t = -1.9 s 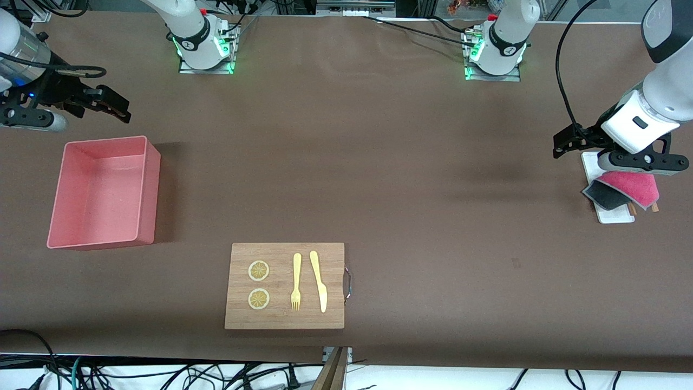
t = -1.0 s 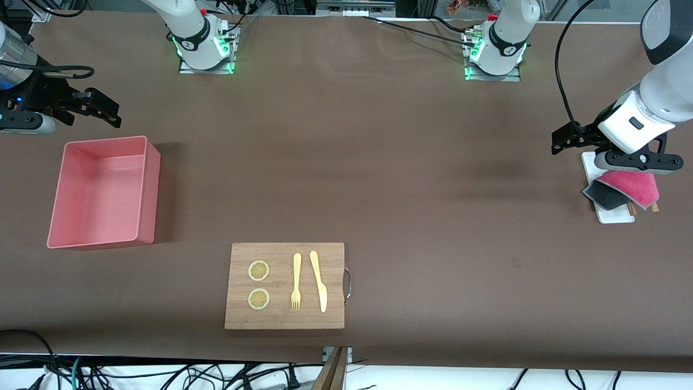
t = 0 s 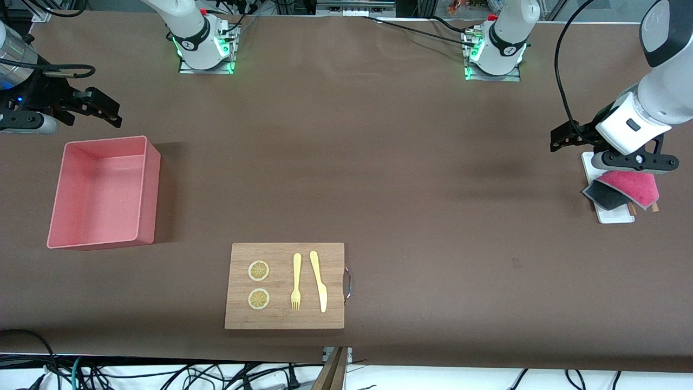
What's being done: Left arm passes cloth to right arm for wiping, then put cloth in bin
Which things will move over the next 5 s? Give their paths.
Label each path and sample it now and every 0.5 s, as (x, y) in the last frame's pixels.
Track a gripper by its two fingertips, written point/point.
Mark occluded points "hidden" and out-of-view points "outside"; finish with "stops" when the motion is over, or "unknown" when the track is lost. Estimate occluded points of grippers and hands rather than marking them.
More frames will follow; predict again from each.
pink and grey cloth: (622, 188) (622, 188) (622, 188) (622, 188) (622, 188) (622, 188) (622, 188) (621, 188) (620, 187) (611, 195) (578, 188)
robot's left gripper: (554, 145)/(595, 149) (576, 148)/(614, 162) (619, 162)/(643, 188) (640, 179)/(653, 209) (640, 185)/(651, 215) (641, 183)/(648, 213) (641, 183)/(647, 209) (641, 192)/(641, 197) (639, 195)/(639, 195) (641, 186)/(641, 187) (620, 160)/(620, 161)

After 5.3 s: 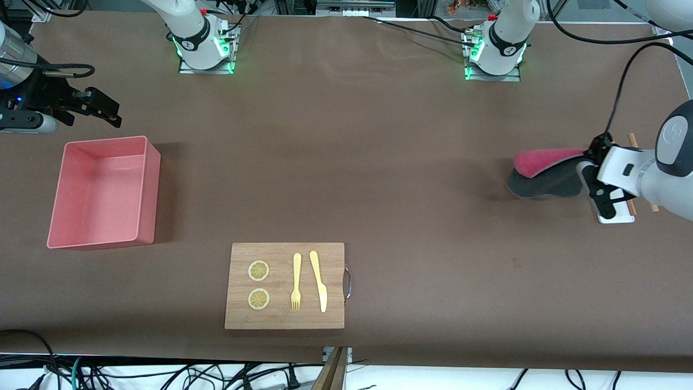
pink and grey cloth: (547, 173) (491, 171) (416, 171) (370, 175) (298, 168) (270, 163) (269, 161) (272, 161) (267, 162) (269, 163) (275, 165)
robot's left gripper: (590, 150)/(590, 150) (511, 142)/(511, 142) (441, 147)/(442, 147) (368, 147)/(369, 147) (292, 136)/(293, 136) (257, 132)/(257, 132) (248, 128)/(248, 128) (251, 131)/(251, 131) stops
robot's right gripper: (74, 122)/(117, 123) (66, 122)/(109, 124) (69, 119)/(112, 117) (117, 123)/(146, 97) (182, 155)/(186, 117) (234, 191)/(230, 154) (266, 198)/(264, 161) (269, 191)/(266, 155) (244, 181)/(238, 146) (257, 181)/(252, 146) (271, 183)/(268, 149)

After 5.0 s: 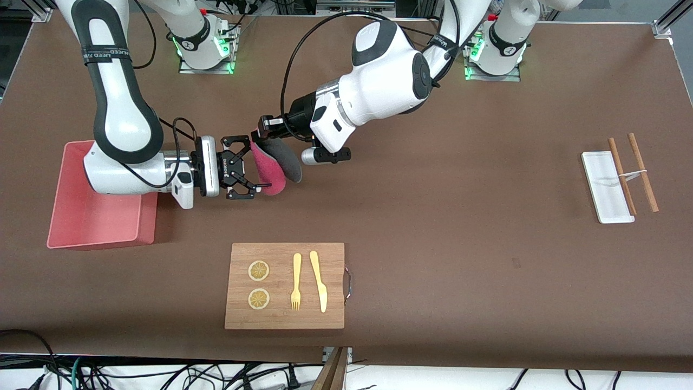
pink and grey cloth: (275, 165) (273, 167) (250, 170) (221, 166) (192, 162) (192, 166) (210, 174) (228, 183) (252, 183) (276, 182) (289, 182)
robot's left gripper: (254, 135)/(254, 135) (254, 135)/(254, 135) (249, 137)/(264, 137) (295, 147)/(327, 148) (372, 156)/(407, 160) (457, 160)/(496, 166) (544, 147)/(589, 150) (562, 131)/(606, 133) (557, 133)/(600, 136) stops
robot's right gripper: (271, 183)/(268, 149) (272, 171)/(272, 163) (249, 169)/(249, 168) (200, 164)/(201, 163) (171, 158)/(171, 158) (172, 171)/(173, 171) (182, 184)/(183, 184) (217, 180)/(218, 180) (270, 170)/(271, 170) (316, 169)/(316, 170) (284, 179)/(285, 179)

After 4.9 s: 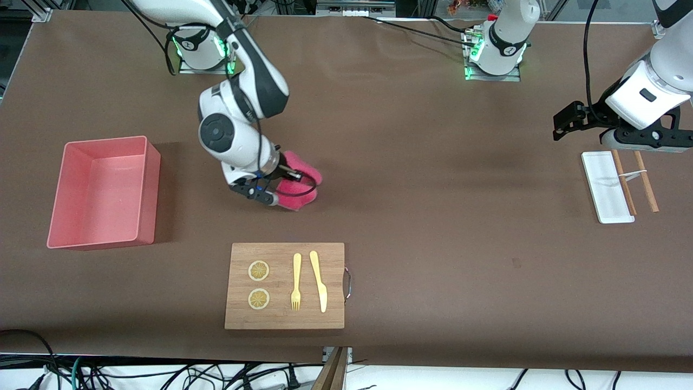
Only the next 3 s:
pink and grey cloth: (296, 181) (258, 185) (218, 190) (178, 190) (151, 186) (140, 185) (128, 184)
robot's right gripper: (292, 178)/(293, 178) (248, 184)/(248, 184) (201, 189)/(202, 189) (165, 189)/(166, 188) (128, 163)/(128, 163) (85, 143)/(86, 143) (82, 151)/(98, 148)

